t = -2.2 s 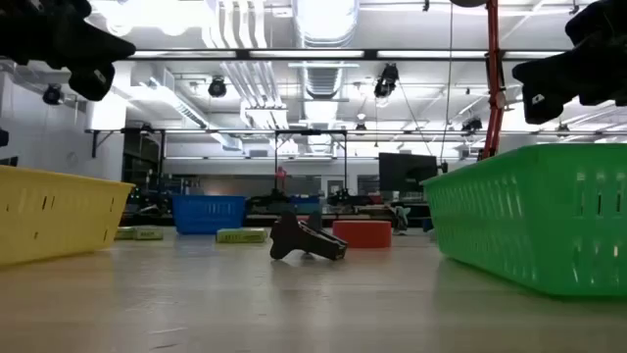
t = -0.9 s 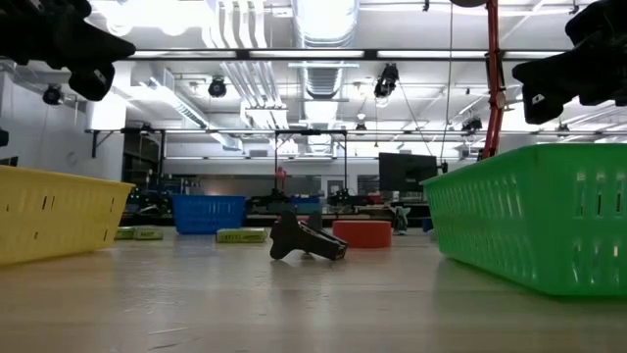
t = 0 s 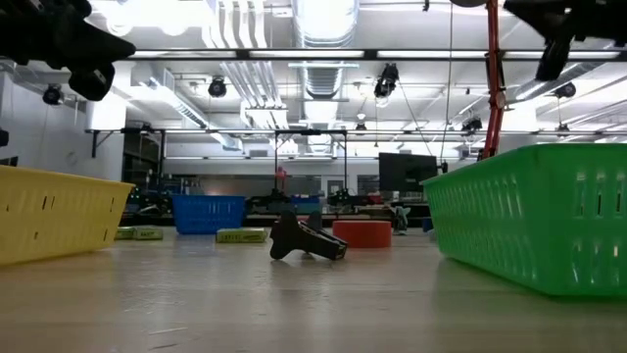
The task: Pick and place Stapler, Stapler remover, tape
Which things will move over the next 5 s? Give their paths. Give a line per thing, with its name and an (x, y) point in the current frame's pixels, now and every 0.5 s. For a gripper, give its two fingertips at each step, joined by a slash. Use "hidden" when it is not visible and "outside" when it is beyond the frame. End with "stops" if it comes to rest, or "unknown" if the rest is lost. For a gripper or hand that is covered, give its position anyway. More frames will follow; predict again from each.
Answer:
red tape roll: hidden hidden hidden hidden hidden hidden hidden hidden (466, 213) (503, 197) (540, 182)
robot's right gripper: (506, 1)/(506, 1) (481, 64)/(481, 64) (451, 76)/(451, 76) (433, 100)/(433, 100) (407, 122)/(411, 129) (470, 141)/(455, 156) (486, 163)/(460, 175) (490, 200)/(465, 202) (452, 194)/(444, 195) (423, 65)/(424, 83) (523, 93)/(522, 116)

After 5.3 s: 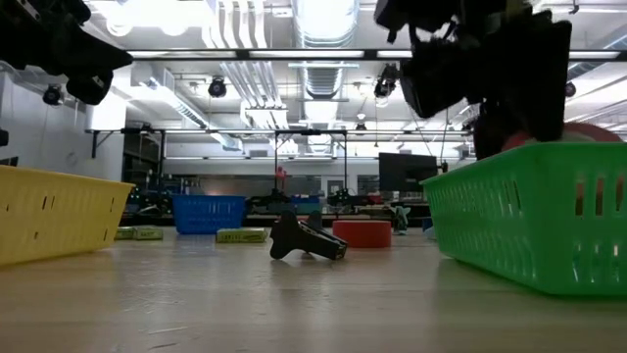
red tape roll: (562, 173) (562, 214) (549, 218) (549, 218) hidden hidden hidden hidden hidden hidden hidden
red tape roll: (362, 234) (362, 234) (362, 234) (362, 234) (364, 234) (403, 154) (452, 54) (561, 45) (602, 135) (599, 234) (598, 253)
robot's right gripper: (547, 141)/(546, 164) (553, 136)/(548, 167) (435, 95)/(439, 125) (365, 180)/(377, 193) (366, 236)/(375, 241) (371, 230)/(372, 231) (426, 93)/(426, 98) (571, 66)/(566, 75) outside/(623, 183) (584, 171)/(566, 185) (421, 112)/(426, 125)

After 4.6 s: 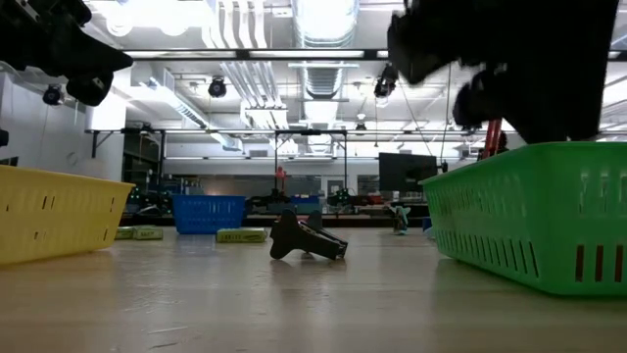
blue tape roll: (437, 226) (437, 226) (437, 226) (437, 226) (437, 226) hidden (458, 100) hidden hidden hidden hidden
robot's right gripper: (576, 140)/(555, 160) (415, 121)/(419, 131) (429, 184)/(433, 186) (436, 218)/(439, 217) (439, 231)/(440, 231) (438, 204)/(439, 204) (471, 56)/(472, 62) outside outside (601, 156)/(599, 167) (571, 84)/(564, 134)

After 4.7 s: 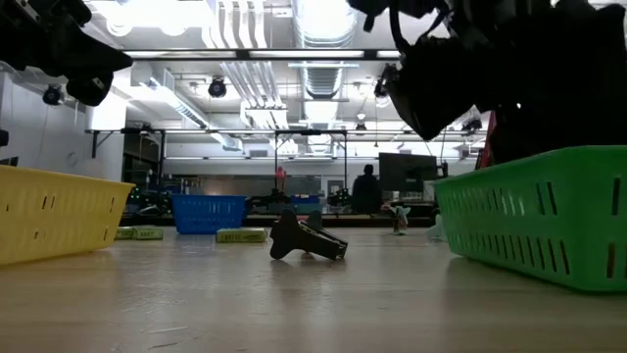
red tape roll: (298, 225) (298, 225) (298, 225) (298, 225) (298, 225) (298, 225) (298, 225) (298, 225) (298, 225) (311, 171) (324, 117)
robot's left gripper: (132, 74)/(131, 73) (142, 38)/(141, 37) (146, 12)/(145, 10) (179, 9)/(179, 8) (231, 59)/(232, 55) (268, 127)/(279, 114) (279, 170)/(289, 164) (276, 201)/(289, 198) (277, 218)/(290, 216) (284, 224)/(289, 223) (309, 172)/(312, 170)
robot's right gripper: (622, 176)/(617, 193) (481, 43)/(485, 94) (368, 84)/(377, 104) (362, 107)/(367, 118) (361, 106)/(364, 116) (369, 98)/(374, 109) (379, 64)/(384, 75) (391, 56)/(396, 65) (387, 54)/(391, 63) (382, 54)/(386, 61) (377, 49)/(382, 56)

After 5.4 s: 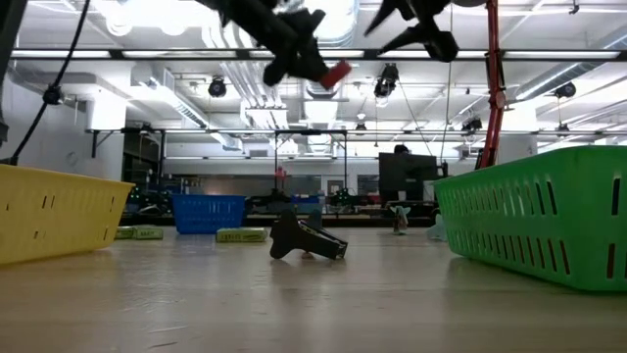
red tape roll: (605, 253) (605, 253) (605, 253) (605, 253) (605, 253) (604, 252) (595, 245) (585, 239) (589, 255) (594, 265) (594, 265)
red tape roll: (334, 75) (340, 60) (347, 46) (347, 48) (399, 60) (447, 76) (484, 109) (521, 142) (521, 113) (567, 65) (591, 106)
green plastic basket: (549, 218) (549, 218) (549, 218) (549, 218) (549, 218) (548, 216) (547, 207) (546, 198) (547, 208) (549, 216) (549, 216)
robot's left gripper: (324, 81)/(327, 78) (328, 64)/(331, 61) (335, 54)/(338, 51) (335, 53)/(339, 50) (324, 22)/(332, 5) (314, 13)/outside (315, 19)/(325, 1) (315, 19)/(325, 2) (314, 21)/(324, 4) (313, 36)/(324, 20) (313, 40)/(324, 23)
robot's right gripper: (364, 36)/(375, 53) (346, 21)/(365, 53) (345, 24)/(359, 50) (349, 36)/(355, 46) (361, 46)/(367, 56) (466, 60)/(462, 73) (507, 101)/(494, 114) (552, 138)/(532, 149) (531, 82)/(514, 99) (578, 49)/(552, 75) outside/(600, 118)

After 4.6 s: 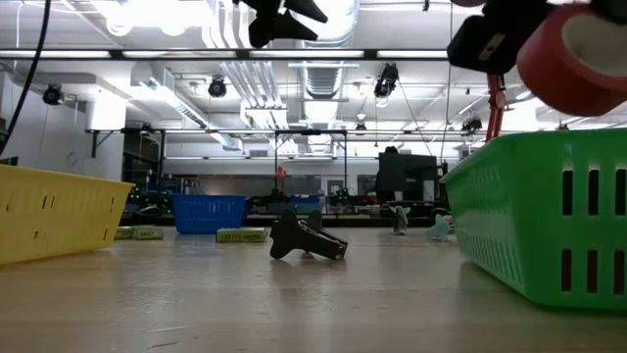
red tape roll: (582, 60) (594, 118) (590, 133) (587, 149) (584, 165) stops
robot's left gripper: (313, 39)/(323, 23) (313, 40)/(324, 23) (313, 40)/(324, 23) (313, 40)/(324, 23) (311, 46)/(322, 30) (297, 68)/(307, 52) (295, 78)/(306, 62) (301, 70)/(312, 53) stops
robot's right gripper: (616, 24)/(580, 57) outside/(600, 116) (576, 122)/(550, 138) (595, 126)/(554, 151) outside/(602, 79) (433, 71)/(437, 92) (454, 150)/(467, 161) (460, 204)/(473, 212) (452, 214)/(462, 220) (450, 215)/(458, 219) (461, 224)/(468, 228)

